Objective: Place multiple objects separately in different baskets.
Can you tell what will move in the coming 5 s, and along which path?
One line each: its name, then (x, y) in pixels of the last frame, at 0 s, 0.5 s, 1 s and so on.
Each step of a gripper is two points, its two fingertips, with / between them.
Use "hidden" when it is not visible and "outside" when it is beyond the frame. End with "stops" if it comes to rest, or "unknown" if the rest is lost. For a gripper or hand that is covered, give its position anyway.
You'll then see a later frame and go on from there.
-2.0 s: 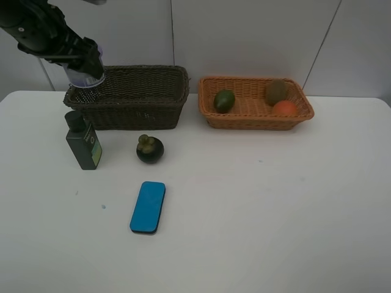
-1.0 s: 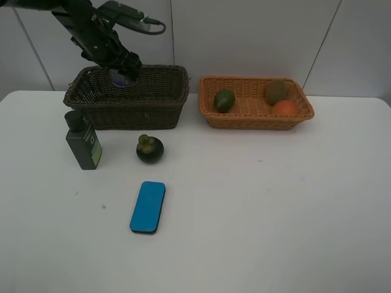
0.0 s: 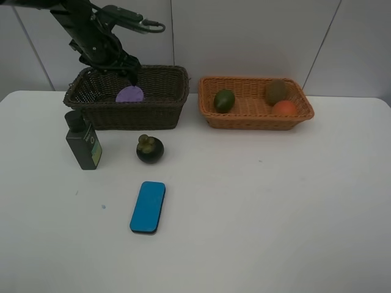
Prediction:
dark bottle with green label: (84, 142) (84, 142) (84, 142) (84, 142) (84, 142) (84, 142) (84, 142) (84, 142) (84, 142) (82, 112) (80, 72)
black robot gripper: (104, 74)/(134, 85) (88, 82)/(121, 91) (53, 100)/(95, 104) (34, 124)/(80, 129) (39, 132)/(84, 137) (49, 137)/(91, 140) (59, 142)/(98, 143) (70, 145)/(95, 145) (73, 145)/(93, 145) (71, 114)/(91, 114) (67, 73)/(88, 72)

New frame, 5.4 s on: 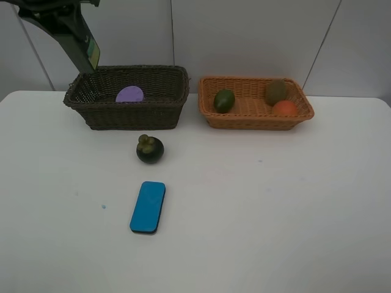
dark bottle with green label: (78, 44) (93, 65) (99, 86) (103, 87) (106, 87) stops
black robot gripper: (65, 44)/(86, 43) (84, 69)/(101, 68) (91, 89)/(106, 89) (83, 88)/(112, 89) (79, 87)/(115, 91) (79, 73)/(116, 74) (102, 71)/(138, 76) (124, 99)/(151, 116) (134, 126)/(152, 143) (140, 141)/(155, 158) (142, 149)/(157, 167)

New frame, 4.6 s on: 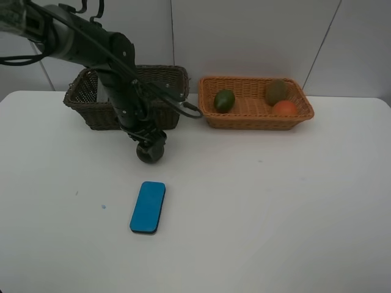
dark mangosteen: (150, 150) (150, 150) (150, 151) (150, 151) (151, 107) (199, 53) (232, 73) (239, 87) (239, 84) (248, 86) (262, 104)
black robot gripper: (141, 143)/(156, 161) (142, 150)/(158, 168) (145, 153)/(156, 167) (145, 153)/(156, 167) (147, 110)/(159, 122) (194, 59)/(208, 68) (228, 78)/(239, 85) (235, 92)/(244, 102) (236, 90)/(246, 100) (239, 89)/(252, 98) (232, 89)/(253, 96)

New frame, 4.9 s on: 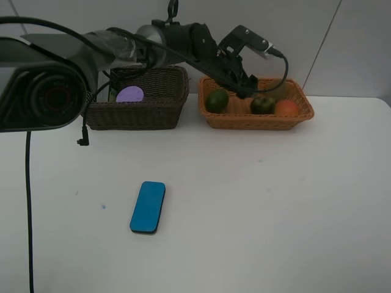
dark mangosteen: (263, 106) (260, 100) (258, 95) stops
black robot gripper: (235, 89)/(254, 96) (225, 87)/(251, 93) (216, 85)/(249, 90) (188, 98)/(231, 97) (150, 159)/(198, 161) (130, 209)/(178, 205) (131, 204)/(176, 202) (126, 210)/(170, 210) (122, 214)/(166, 213) (124, 215)/(167, 214) (125, 216)/(167, 215)

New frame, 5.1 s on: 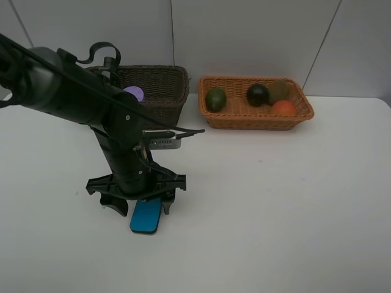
blue board eraser: (148, 207) (148, 207) (148, 207) (147, 207) (145, 207) (143, 194) (133, 128) (130, 81) (138, 75) (148, 89) (147, 89)
black robot gripper: (125, 216)/(167, 215) (125, 216)/(166, 216) (124, 216)/(165, 217) (126, 215)/(164, 217) (131, 215)/(160, 217) (129, 202)/(158, 203) (118, 133)/(149, 134) (115, 86)/(145, 85) (126, 78)/(151, 78) (137, 90)/(160, 90) (136, 90)/(160, 90)

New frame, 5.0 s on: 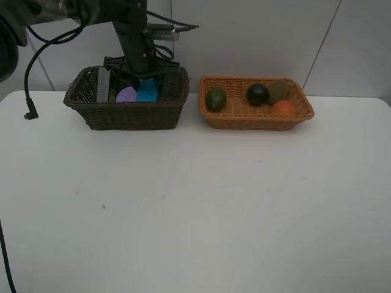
blue board eraser: (147, 89) (150, 95) (158, 100) (161, 101) stops
black robot gripper: (136, 90)/(160, 90) (137, 95)/(164, 95) (136, 98)/(168, 98) (126, 74)/(163, 74) (95, 26)/(140, 27) (24, 10)/(70, 10) outside outside outside outside outside

